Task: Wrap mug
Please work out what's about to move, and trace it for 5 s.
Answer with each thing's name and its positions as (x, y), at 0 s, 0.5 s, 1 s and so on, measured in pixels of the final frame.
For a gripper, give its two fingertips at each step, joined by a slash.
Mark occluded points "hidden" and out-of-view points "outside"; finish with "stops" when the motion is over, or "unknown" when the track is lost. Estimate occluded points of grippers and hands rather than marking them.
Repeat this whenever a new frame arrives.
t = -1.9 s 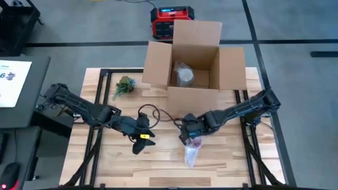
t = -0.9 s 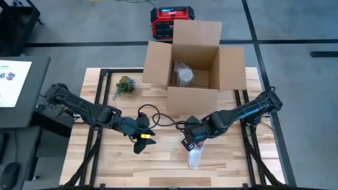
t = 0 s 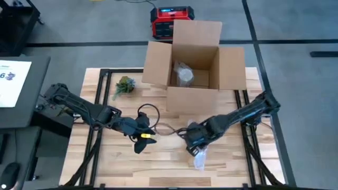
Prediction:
bubble-wrapped red mug: (197, 144) (198, 144) (198, 144) (197, 145) (197, 144) (197, 144) (198, 141) (199, 133) (194, 107) (192, 75) (198, 72)
left gripper: (156, 134)/(157, 142) (156, 134)/(157, 141) (156, 134)/(157, 141) (156, 134)/(157, 141) (156, 133)/(157, 141) (156, 133)/(157, 141) (156, 133)/(157, 141) (157, 133)/(158, 141) (159, 133)/(160, 141) (161, 130)/(162, 138) (166, 108)/(168, 115)
right gripper: (198, 149)/(203, 144) (197, 149)/(202, 144) (199, 150)/(204, 145) (196, 154)/(202, 144) (197, 155)/(201, 141) (198, 157)/(199, 139) (198, 155)/(199, 138) (198, 146)/(200, 133) (198, 115)/(201, 108) (199, 84)/(200, 76) (197, 79)/(196, 70)

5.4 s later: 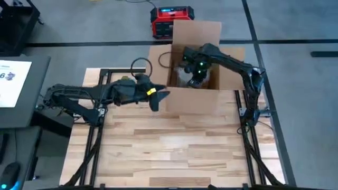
bubble-wrapped red mug: (199, 80) (195, 90) (196, 95) (196, 96) (196, 96) (196, 96) (197, 96) stops
bubble-wrapped white mug: (184, 75) (182, 82) (181, 84) (181, 85) (181, 85) (182, 85) stops
cardboard box: (194, 71) (193, 77) (191, 79) (191, 79) (191, 79) (192, 79) stops
left gripper: (166, 87)/(171, 92) (161, 79)/(164, 86) (148, 86)/(152, 93) (133, 92)/(135, 98) (134, 88)/(137, 94) (145, 84)/(147, 88) (157, 80)/(157, 82) (161, 80)/(161, 82) (164, 83)/(164, 85) (172, 90)/(172, 91) (176, 88)/(176, 90)
right gripper: (193, 85)/(192, 77) (192, 93)/(190, 83) (187, 94)/(183, 77) (214, 111)/(217, 88) (241, 141)/(234, 121) (240, 132)/(240, 116) (238, 122)/(240, 106) (224, 118)/(230, 111) (231, 127)/(234, 120) (226, 109)/(227, 105) (220, 100)/(220, 98)

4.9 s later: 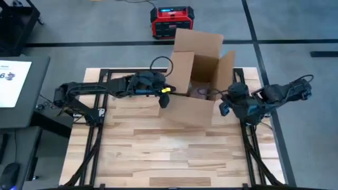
bubble-wrapped red mug: (200, 94) (198, 94) (196, 94) (193, 94) (189, 96) (189, 96) hidden hidden hidden hidden hidden
bubble-wrapped white mug: (184, 85) (183, 85) (182, 84) (181, 83) (179, 81) (179, 81) (178, 81) (180, 84) hidden hidden hidden
cardboard box: (194, 79) (192, 79) (190, 78) (187, 77) (185, 77) (185, 77) (184, 77) (187, 79) (201, 88) stops
left gripper: (176, 88)/(176, 90) (176, 90)/(176, 92) (175, 91)/(175, 92) (174, 89)/(174, 91) (175, 100)/(175, 102) (180, 102)/(180, 105) (162, 67)/(162, 69) (163, 73)/(163, 75) (174, 90)/(174, 92) (185, 89)/(185, 91) (187, 94)/(187, 97)
right gripper: (221, 99)/(222, 97) (213, 102)/(213, 100) (206, 104)/(206, 102) (203, 105)/(203, 103) (196, 108)/(196, 107) (212, 98)/(212, 96) (193, 87)/(193, 85) (196, 91)/(196, 89) (204, 89)/(204, 87) stops

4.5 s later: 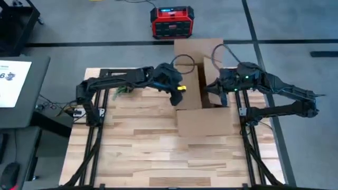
cardboard box: (202, 88) (203, 86) (204, 85) (205, 83) (215, 79) (217, 77) (217, 76) (217, 76) (217, 76) (216, 77) (211, 79)
left gripper: (185, 89)/(185, 91) (187, 94)/(187, 97) (189, 100)/(189, 102) (191, 105)/(191, 107) (190, 89)/(189, 91) (188, 77)/(188, 79) (189, 72)/(188, 74) (191, 75)/(191, 77) (194, 77)/(193, 79) (194, 79)/(194, 82) (188, 79)/(187, 81)
right gripper: (203, 89)/(203, 87) (202, 88)/(202, 86) (201, 87)/(201, 85) (200, 85)/(200, 84) (214, 78)/(214, 77) (222, 82)/(222, 80) (216, 73)/(216, 71) (222, 61)/(221, 58) (228, 49)/(227, 44) (232, 41)/(232, 35) (227, 42)/(226, 39)

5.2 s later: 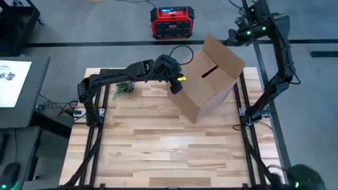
cardboard box: (207, 80) (206, 81) (205, 81) (200, 84) (195, 87) (192, 91) (190, 92) (188, 93) stops
left gripper: (184, 78)/(183, 80) (183, 80)/(182, 82) (182, 82)/(181, 84) (180, 82)/(180, 84) (177, 82)/(176, 84) (172, 73)/(172, 75) (169, 80)/(168, 82) (165, 86)/(165, 88) (163, 91)/(163, 93) (165, 91)/(164, 93) (167, 90)/(166, 92)
right gripper: (222, 44)/(222, 42) (214, 54)/(213, 52) (220, 48)/(219, 45) (212, 64)/(211, 62) (198, 87)/(197, 85) (187, 93)/(187, 91) (183, 94)/(182, 92) (178, 95)/(177, 94) (174, 96)/(173, 94) (175, 94)/(174, 92) (176, 91)/(176, 90)

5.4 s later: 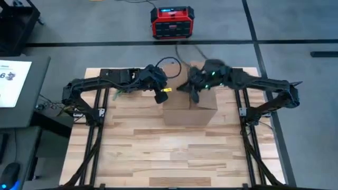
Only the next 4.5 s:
left gripper: (168, 90)/(168, 92) (169, 89)/(169, 91) (170, 87)/(170, 89) (165, 87)/(165, 89) (159, 88)/(159, 89) (147, 84)/(147, 87) (140, 91)/(140, 92) (129, 91)/(129, 93) (116, 91)/(116, 93) (129, 97)/(129, 99)
right gripper: (176, 90)/(176, 88) (178, 91)/(178, 90) (179, 93)/(179, 91) (180, 93)/(179, 92) (180, 93)/(180, 92) (181, 93)/(180, 92) (180, 96)/(179, 94) (176, 97)/(176, 96) (173, 96)/(173, 94) (173, 96)/(172, 94)

